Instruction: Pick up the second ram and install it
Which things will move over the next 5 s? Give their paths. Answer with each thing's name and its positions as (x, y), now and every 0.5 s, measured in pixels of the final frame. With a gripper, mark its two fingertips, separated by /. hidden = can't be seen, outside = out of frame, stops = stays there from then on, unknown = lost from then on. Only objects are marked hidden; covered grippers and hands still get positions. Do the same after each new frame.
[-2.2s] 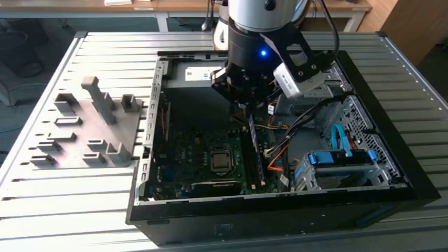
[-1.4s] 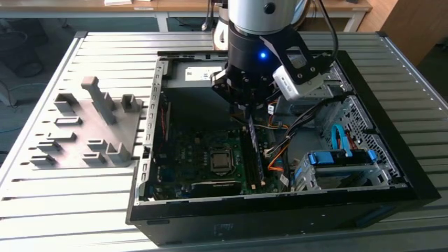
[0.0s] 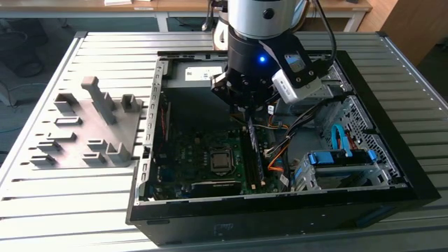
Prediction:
blue RAM stick: (251, 125) (251, 126) (251, 127) (251, 128) (251, 129) (251, 130) (250, 132) (250, 133) (250, 135) (250, 139) (250, 142)
gripper: (250, 119)/(248, 119) (250, 120)/(248, 120) (250, 121)/(248, 121) (250, 121)/(248, 121) (249, 122)/(247, 122) (249, 122)/(247, 122) (249, 123)/(247, 123) (249, 124)/(247, 124) (249, 125)/(247, 125) (248, 128)/(246, 129) (248, 132)/(246, 132)

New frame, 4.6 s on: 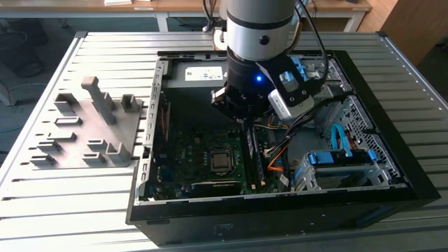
blue RAM stick: (250, 139) (249, 143) (249, 147) (249, 150) (249, 153) (249, 155) (248, 158) (248, 160) (247, 162) stops
gripper: (248, 129)/(246, 129) (248, 132)/(246, 132) (248, 135)/(246, 135) (247, 137)/(245, 138) (247, 140)/(245, 140) (246, 142)/(245, 142) (246, 144)/(244, 144) (246, 146)/(244, 146) (245, 147)/(243, 147) (245, 149)/(243, 149) (245, 151)/(243, 151)

